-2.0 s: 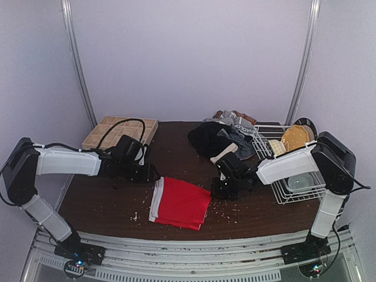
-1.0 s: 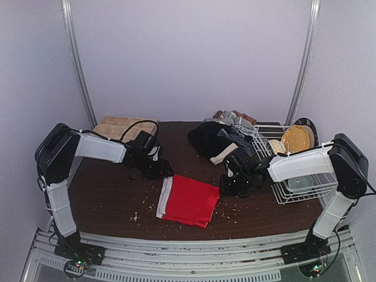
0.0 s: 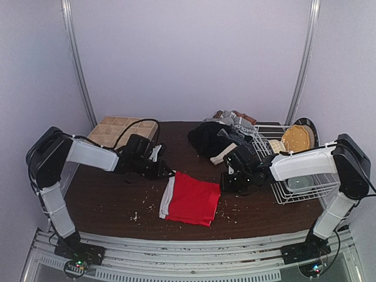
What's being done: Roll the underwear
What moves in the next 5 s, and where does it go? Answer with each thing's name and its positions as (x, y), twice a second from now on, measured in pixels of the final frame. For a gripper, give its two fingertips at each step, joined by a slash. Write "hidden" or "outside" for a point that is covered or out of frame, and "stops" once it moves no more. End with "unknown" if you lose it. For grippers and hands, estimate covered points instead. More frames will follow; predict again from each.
red underwear with white waistband: (190, 199) (194, 203) (193, 204) (194, 214) (196, 212) (197, 202) stops
left gripper: (175, 175)/(175, 173) (169, 184)/(170, 182) (175, 186)/(176, 183) (172, 196)/(172, 194) (175, 194)/(176, 192) (177, 184)/(178, 182) (169, 189)/(173, 183) (158, 197)/(171, 182) (159, 216)/(169, 205) (168, 221)/(175, 215) (174, 220)/(179, 216)
right gripper: (221, 189)/(220, 186) (224, 189)/(224, 186) (222, 189)/(221, 186) (224, 198)/(224, 196) (226, 196)/(226, 193) (225, 188)/(226, 186) (228, 193)/(228, 190) (227, 199)/(223, 193) (222, 228)/(212, 216) (220, 240)/(208, 228) (221, 240)/(209, 230)

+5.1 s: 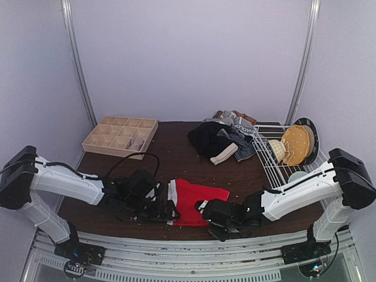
red underwear with white waistband: (196, 204) (193, 206) (190, 207) (187, 208) (185, 206) (185, 204) (185, 201) (188, 197) (189, 197) stops
left gripper: (175, 220)/(180, 216) (169, 218)/(173, 214) (163, 216)/(167, 213) (157, 215)/(160, 212) (156, 208)/(159, 205) (159, 197)/(162, 194) (162, 189)/(165, 186) (163, 188)/(167, 185) (165, 194)/(170, 190) (167, 201)/(174, 195) (170, 210)/(178, 201)
right gripper: (222, 240)/(209, 230) (215, 243)/(203, 232) (207, 246)/(196, 236) (201, 247)/(190, 236) (197, 242)/(187, 232) (194, 235)/(187, 227) (193, 226)/(188, 220) (197, 215)/(193, 211) (199, 212)/(195, 209) (201, 210)/(197, 207) (203, 209)/(199, 206)

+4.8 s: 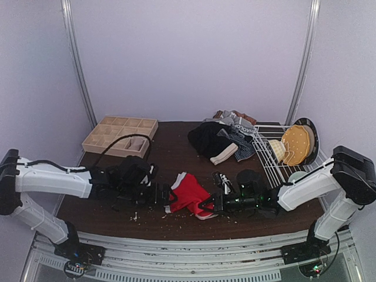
red underwear with white waistband: (191, 196) (191, 196) (192, 196) (192, 197) (192, 199) (189, 214) (187, 216) (185, 213) (185, 211) stops
left gripper: (168, 205)/(177, 198) (174, 220)/(182, 208) (180, 227)/(188, 213) (179, 222)/(187, 210) (174, 216)/(182, 204) (163, 226)/(168, 216) (160, 226)/(164, 220) (161, 218)/(166, 215) (162, 213)/(167, 210) (163, 207)/(169, 205) (163, 202)/(171, 199)
right gripper: (202, 209)/(199, 205) (204, 210)/(200, 207) (205, 211)/(201, 208) (206, 211)/(202, 208) (207, 216)/(204, 213) (206, 234)/(203, 231) (207, 231)/(204, 228) (209, 223)/(205, 220) (209, 218)/(205, 215) (209, 214)/(205, 211) (208, 211)/(203, 208)

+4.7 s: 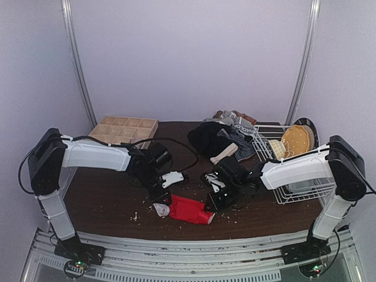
red underwear with white waistband: (184, 209) (184, 209) (184, 209) (182, 208) (180, 207) (178, 206) stops
left gripper: (164, 204)/(170, 203) (162, 200)/(172, 196) (160, 196)/(175, 189) (160, 195)/(176, 188) (163, 196)/(176, 190) (165, 196)/(177, 193) (161, 204)/(172, 199) (156, 207)/(165, 202) (153, 207)/(162, 202) (152, 207)/(160, 203) (151, 206)/(158, 202)
right gripper: (209, 211)/(204, 209) (208, 211)/(202, 207) (206, 210)/(200, 205) (206, 211)/(199, 206) (205, 213)/(200, 208) (205, 215)/(201, 211) (203, 212)/(197, 207) (203, 214)/(196, 209) (202, 217)/(197, 213) (203, 218)/(199, 214) (205, 219)/(202, 216)

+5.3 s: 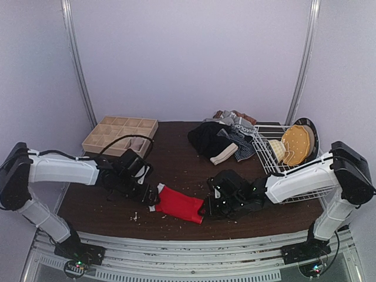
red underwear with white waistband: (178, 204) (177, 204) (177, 204) (177, 204) (177, 205) (182, 205) (190, 207) (190, 209) (192, 209) (192, 208) (190, 206)
left gripper: (151, 206)/(159, 201) (153, 190)/(162, 185) (159, 193)/(167, 191) (161, 194)/(171, 190) (157, 189)/(172, 182) (159, 199)/(172, 194) (173, 194)/(187, 189) (165, 189)/(178, 183) (175, 194)/(188, 190) (176, 194)/(189, 191) (160, 189)/(173, 183)
right gripper: (203, 216)/(198, 212) (204, 205)/(196, 199) (202, 209)/(197, 204) (202, 211)/(195, 204) (203, 208)/(194, 201) (201, 211)/(193, 205) (206, 223)/(197, 217) (208, 214)/(200, 206) (204, 214)/(197, 207) stops

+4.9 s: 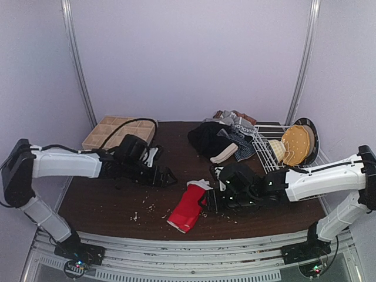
left gripper: (164, 187)/(177, 181) (142, 200)/(151, 192) (139, 204)/(148, 196) (140, 204)/(148, 196) (143, 206)/(152, 198) (146, 208)/(156, 199) (153, 216)/(168, 204) (170, 216)/(174, 201) (182, 215)/(179, 198) (184, 213)/(183, 195) (185, 210)/(186, 193)
right gripper: (207, 211)/(198, 203) (191, 242)/(175, 232) (189, 243)/(173, 234) (189, 243)/(174, 235) (192, 235)/(181, 228) (195, 227)/(189, 221) (194, 221)/(190, 218) (199, 218)/(194, 214) (202, 215)/(197, 211) (202, 213)/(197, 209) (202, 211)/(196, 208)

